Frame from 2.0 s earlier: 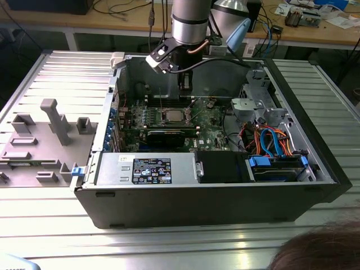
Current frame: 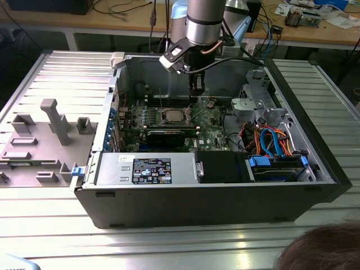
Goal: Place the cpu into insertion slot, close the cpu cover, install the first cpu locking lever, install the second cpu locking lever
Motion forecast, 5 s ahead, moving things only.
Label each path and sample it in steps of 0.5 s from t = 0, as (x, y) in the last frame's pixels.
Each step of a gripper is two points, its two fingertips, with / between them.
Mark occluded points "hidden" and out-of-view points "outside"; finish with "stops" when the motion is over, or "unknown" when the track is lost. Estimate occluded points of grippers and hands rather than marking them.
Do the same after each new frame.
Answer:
gripper: (192, 102)/(192, 101) (195, 102)/(195, 101) (197, 102)/(197, 101) (199, 102)/(199, 102) (201, 102)/(201, 102) (204, 102)/(204, 102) (208, 102)/(208, 102) (210, 102)/(210, 101) (210, 103)/(210, 102) (206, 103)/(206, 103) (202, 103)/(202, 103)

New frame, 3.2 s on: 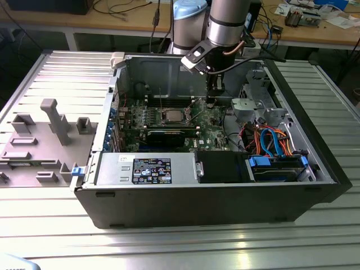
metal CPU socket cover: (188, 111) (188, 111) (188, 111) (188, 111) (187, 111) (183, 112) (179, 114) (175, 115) stops
metal CPU locking lever: (195, 116) (194, 115) (192, 114) (191, 114) (189, 113) (186, 113) (184, 114) stops
gripper: (209, 102)/(209, 102) (210, 102)/(210, 101) (209, 103)/(209, 103) (204, 103)/(204, 103) (200, 103)/(200, 103) (195, 103)/(195, 103) (190, 103)/(190, 103) (186, 103)/(186, 103) (181, 103)/(181, 103) (176, 105)/(176, 105) (172, 108)/(172, 108)

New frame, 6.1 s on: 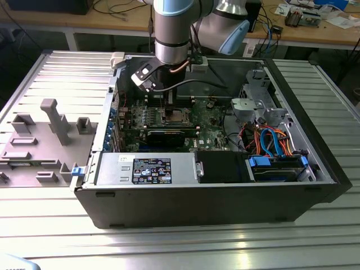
gripper: (169, 114)/(169, 114) (171, 115)/(171, 115) (174, 114)/(174, 114) (175, 112)/(175, 112) (175, 111)/(175, 111) (175, 111)/(175, 111) (176, 111)/(176, 110) (177, 105)/(177, 104) stops

